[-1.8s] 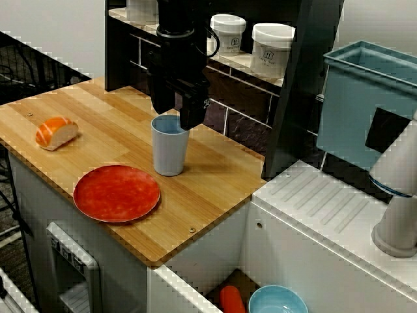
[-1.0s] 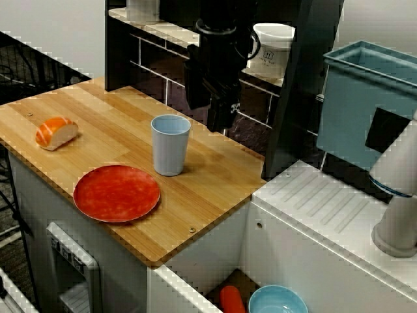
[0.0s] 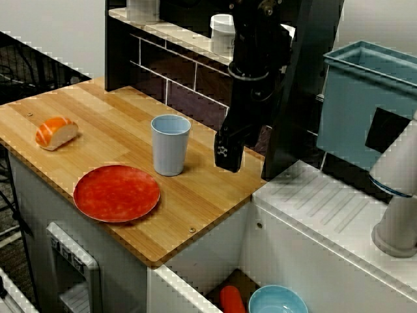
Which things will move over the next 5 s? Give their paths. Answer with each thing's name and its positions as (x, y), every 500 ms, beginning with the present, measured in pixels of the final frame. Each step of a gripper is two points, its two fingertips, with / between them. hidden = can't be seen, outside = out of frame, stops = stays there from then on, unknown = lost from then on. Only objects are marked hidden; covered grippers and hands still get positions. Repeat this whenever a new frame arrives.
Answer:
light blue cup: (170, 145) (170, 145) (164, 142) (150, 134) (136, 126) (122, 116) (108, 101) (98, 91) (83, 89) (74, 86) (72, 85)
black robot gripper: (247, 143)/(227, 169) (228, 154)/(204, 177) (209, 156)/(182, 176) (188, 143)/(162, 162) (167, 131)/(142, 147) (148, 118)/(124, 132) (133, 103)/(110, 116) (123, 96)/(101, 107) (115, 104)/(93, 115) (120, 103)/(99, 113) (124, 100)/(105, 109)

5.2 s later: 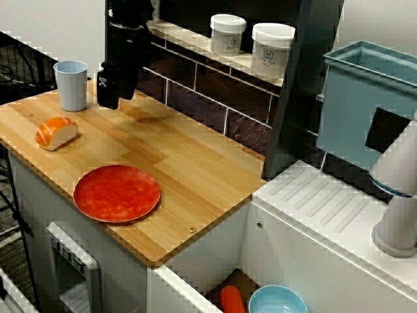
black robot gripper: (125, 98)/(108, 107) (127, 106)/(114, 116) (126, 110)/(121, 122) (120, 119)/(131, 136) (112, 121)/(129, 140) (103, 120)/(125, 140) (87, 120)/(113, 140) (62, 123)/(89, 142) (46, 121)/(72, 140) (36, 115)/(63, 132) (38, 117)/(64, 133)

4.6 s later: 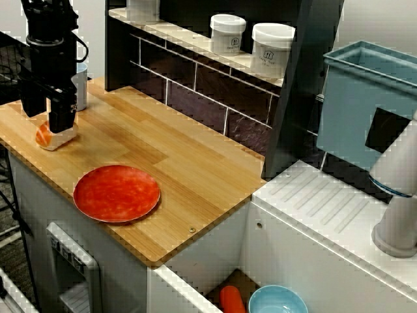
salmon sushi toy: (57, 133) (57, 133) (57, 134) (57, 134) (57, 134) (63, 134) (73, 127) (86, 119) (107, 106) (128, 92) (139, 80)
black robot gripper: (35, 114)/(61, 130) (38, 118)/(65, 134) (42, 122)/(68, 138) (44, 125)/(70, 142) (44, 129)/(70, 147) (52, 132)/(70, 148) (61, 126)/(80, 141) (73, 119)/(92, 133) (94, 107)/(114, 120) (115, 94)/(136, 106) (125, 82)/(146, 93)

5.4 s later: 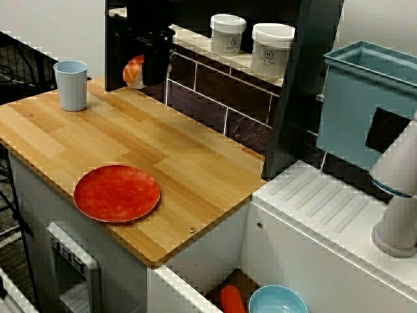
salmon sushi toy: (147, 70) (153, 61) (159, 46) (164, 36) (164, 34) (157, 40) (137, 73) (118, 116) (114, 156) (116, 167) (117, 177)
black robot gripper: (134, 72)/(155, 83) (140, 64)/(162, 74) (145, 50)/(167, 59) (149, 41)/(171, 50) (149, 38)/(171, 47) (141, 44)/(164, 54) (121, 76)/(143, 89) (102, 117)/(121, 134) (100, 155)/(116, 174) (102, 164)/(118, 184) (105, 174)/(120, 195)

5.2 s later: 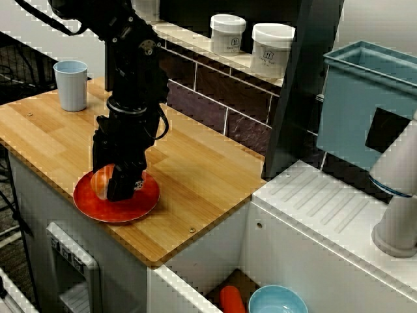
black robot gripper: (106, 178)/(121, 199) (100, 175)/(121, 202) (90, 160)/(113, 182) (80, 127)/(104, 146) (72, 97)/(95, 112) (67, 86)/(89, 99) (64, 77)/(86, 90) (63, 71)/(83, 84) (64, 65)/(81, 79) (64, 60)/(79, 74) (65, 64)/(79, 76)

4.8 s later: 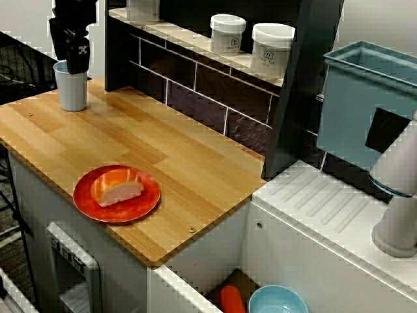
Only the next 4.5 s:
light blue cup: (72, 85) (72, 85) (72, 85) (72, 85) (81, 89) (100, 94) (120, 103) (135, 119) (147, 140) (143, 140)
black robot gripper: (65, 59)/(78, 72) (65, 70)/(80, 81) (67, 75)/(82, 86) (73, 80)/(81, 86) (83, 83)/(88, 87) (101, 87)/(106, 91) (121, 97)/(126, 102) (137, 115)/(142, 121) (150, 138)/(155, 143) (146, 134)/(151, 140)

